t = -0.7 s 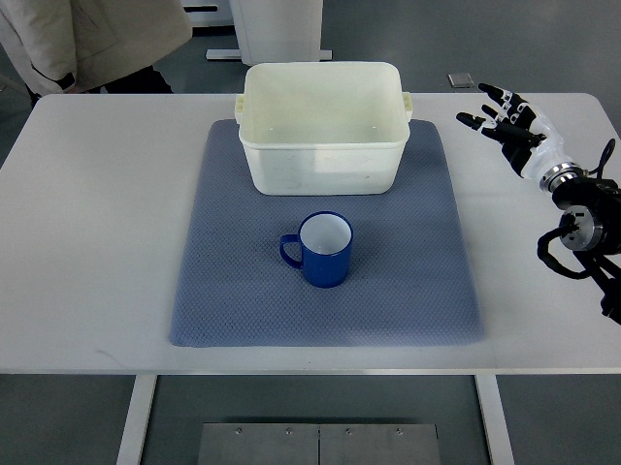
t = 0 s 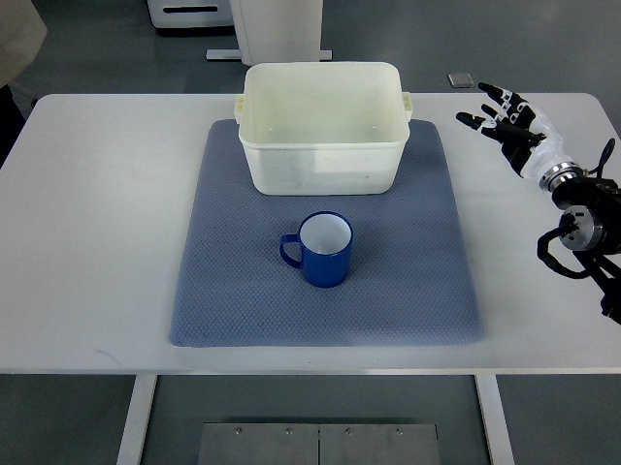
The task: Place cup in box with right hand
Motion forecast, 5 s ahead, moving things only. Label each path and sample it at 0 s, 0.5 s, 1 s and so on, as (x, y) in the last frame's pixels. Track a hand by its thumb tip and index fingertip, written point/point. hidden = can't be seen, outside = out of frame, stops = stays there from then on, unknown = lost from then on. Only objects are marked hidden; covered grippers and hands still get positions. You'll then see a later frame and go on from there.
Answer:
right robot hand: (457, 116)/(479, 85) (457, 116)/(480, 85) (451, 113)/(473, 79) (419, 103)/(434, 54) (386, 92)/(395, 28) (352, 161)/(343, 85) (323, 236)/(299, 154) (324, 243)/(304, 168) (316, 256)/(299, 184) (316, 266)/(301, 195) (316, 273)/(306, 205)

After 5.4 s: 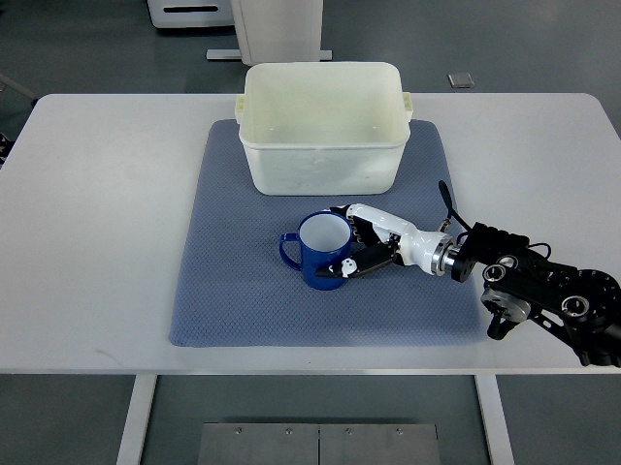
blue mug: (322, 250) (321, 216) (349, 99) (344, 41) (344, 69) (341, 93) (340, 95) (336, 95) (297, 140) (293, 146) (285, 147)
right robot hand: (316, 273)/(319, 211) (316, 237)/(326, 172) (340, 122)/(358, 47) (330, 59)/(354, 1) (323, 77)/(355, 29) (319, 102)/(350, 55) (318, 104)/(349, 58) (315, 106)/(333, 54) (312, 103)/(323, 49) (357, 58)/(375, 9) (430, 58)/(456, 25)

